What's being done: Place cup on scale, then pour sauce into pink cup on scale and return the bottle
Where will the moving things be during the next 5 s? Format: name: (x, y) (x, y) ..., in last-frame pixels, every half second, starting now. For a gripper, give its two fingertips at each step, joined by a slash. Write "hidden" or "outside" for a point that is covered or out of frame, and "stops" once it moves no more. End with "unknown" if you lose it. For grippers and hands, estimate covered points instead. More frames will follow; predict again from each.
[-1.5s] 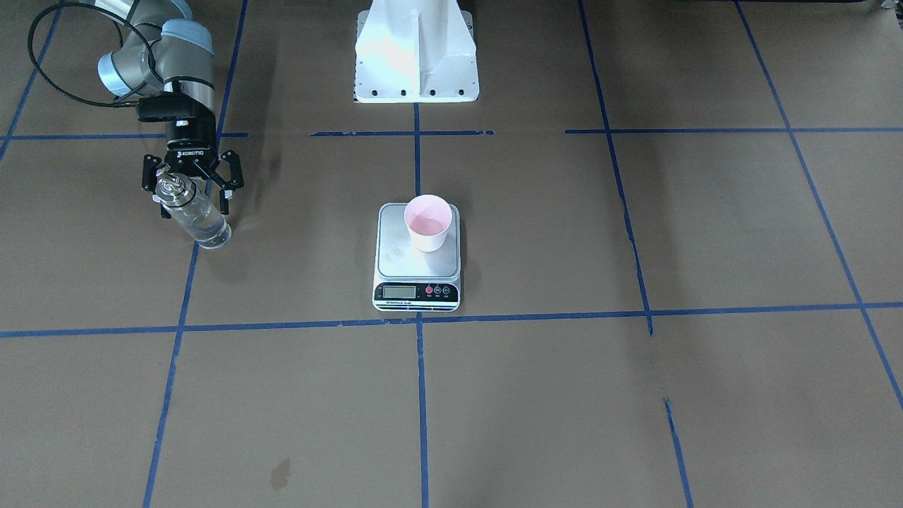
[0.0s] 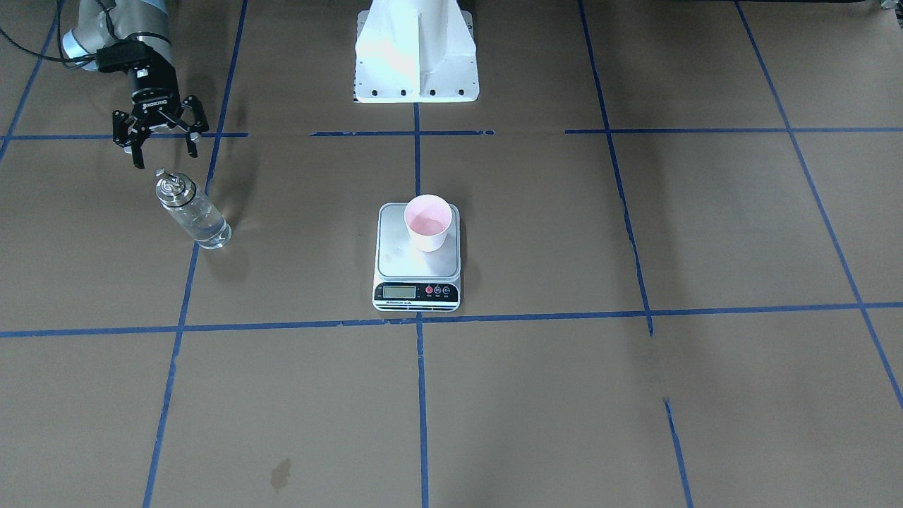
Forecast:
black two-finger gripper: (140, 167)/(193, 155) (63, 211)/(121, 205) (34, 245)/(95, 236) (7, 268)/(43, 257) outside outside outside outside outside outside outside

